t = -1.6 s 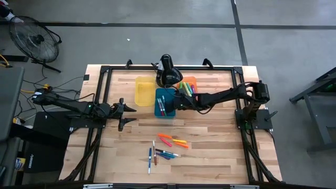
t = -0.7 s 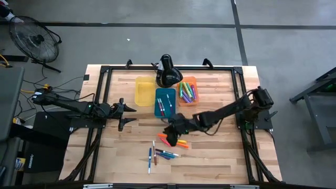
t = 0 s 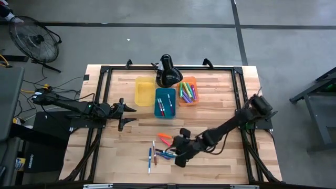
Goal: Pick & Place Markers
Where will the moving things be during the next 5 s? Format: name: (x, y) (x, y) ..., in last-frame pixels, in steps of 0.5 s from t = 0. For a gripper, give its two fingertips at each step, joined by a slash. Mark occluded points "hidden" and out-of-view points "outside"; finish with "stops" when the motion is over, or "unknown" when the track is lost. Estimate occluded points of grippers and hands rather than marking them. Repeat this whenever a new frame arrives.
robot's right gripper: (170, 150)/(171, 147) (166, 155)/(166, 152) (167, 153)/(168, 150) (169, 151)/(170, 149) (170, 151)/(170, 149) (170, 151)/(170, 150) (167, 151)/(167, 150) (167, 138)/(167, 138) (166, 126)/(167, 126) (165, 112)/(165, 112) (164, 102)/(164, 102)

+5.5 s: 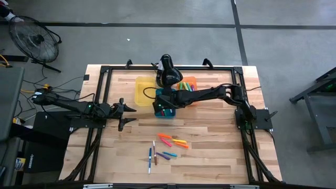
robot's left gripper: (136, 111)/(137, 119) (136, 111)/(137, 119) (136, 111)/(136, 119) (136, 111)/(137, 119) (136, 111)/(137, 119) (137, 110)/(137, 118) (138, 116)/(136, 123) (138, 121)/(136, 128) (142, 128)/(139, 135) (145, 148)/(139, 154) (151, 159)/(144, 163)
robot's right gripper: (165, 102)/(165, 102) (164, 105)/(164, 105) (163, 120)/(164, 120) (177, 127)/(177, 127) (177, 133)/(177, 133) (178, 133)/(178, 133) (176, 129)/(176, 129) (176, 130)/(178, 125) (185, 132)/(187, 125) (187, 136)/(187, 129) (187, 139)/(187, 132)

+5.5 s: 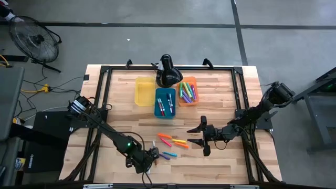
robot's left gripper: (153, 161)/(146, 163) (153, 162)/(145, 163) (153, 162)/(146, 164) (154, 162)/(150, 162) (152, 160)/(148, 160) (150, 161)/(147, 161) (150, 160)/(148, 160) (150, 160)/(150, 160) (150, 159)/(150, 159) (153, 146)/(153, 146) (159, 140)/(159, 140)

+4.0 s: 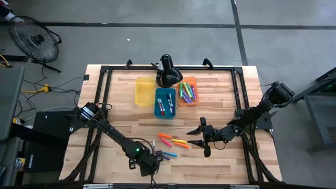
robot's left gripper: (150, 159)/(150, 159) (153, 146)/(153, 146) (159, 140)/(159, 140) (158, 141)/(157, 141) (162, 132)/(157, 136) (159, 133)/(155, 136) (161, 133)/(157, 135) (163, 135)/(158, 137) (160, 134)/(156, 137) (158, 137)/(155, 138) (157, 138)/(156, 139)

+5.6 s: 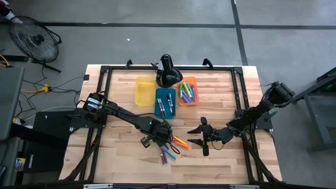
blue and white marker: (162, 140) (157, 135) (157, 135) (157, 137) (158, 138) (159, 138) (159, 138) hidden hidden hidden (175, 139)
brown and white marker: (161, 152) (157, 155) (152, 159) (149, 161) (150, 160) (152, 159) (155, 156) (157, 155) (158, 154) stops
robot's left gripper: (157, 138)/(156, 139) (151, 133)/(151, 133) (153, 133)/(153, 133) (152, 136)/(152, 136) (157, 133)/(153, 137) (162, 135)/(158, 138) (157, 138)/(154, 140) (154, 139)/(154, 140) (155, 139)/(154, 140) (160, 138)/(160, 138) (171, 138)/(171, 138)

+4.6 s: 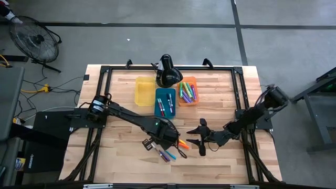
blue and white marker: hidden (175, 139) (178, 141) (178, 141) (179, 143) (179, 145) (180, 147) (179, 148) (178, 148) (179, 147) (179, 145)
robot's left gripper: (161, 137)/(161, 138) (173, 138)/(173, 138) (177, 138)/(176, 138) (177, 138)/(177, 138) (177, 138)/(177, 138) (175, 137)/(175, 137) (168, 133)/(168, 133) (160, 136)/(160, 136) (151, 139)/(151, 139) (148, 139)/(148, 139) (146, 139)/(146, 139)
robot's right gripper: (186, 140)/(187, 134) (181, 142)/(182, 135) (178, 147)/(179, 141) (177, 147)/(179, 142) (178, 145)/(179, 142) (178, 144)/(178, 144) (177, 146)/(177, 144) (184, 149)/(183, 144) (187, 146)/(187, 140) (188, 145)/(187, 140) (188, 144)/(188, 144)

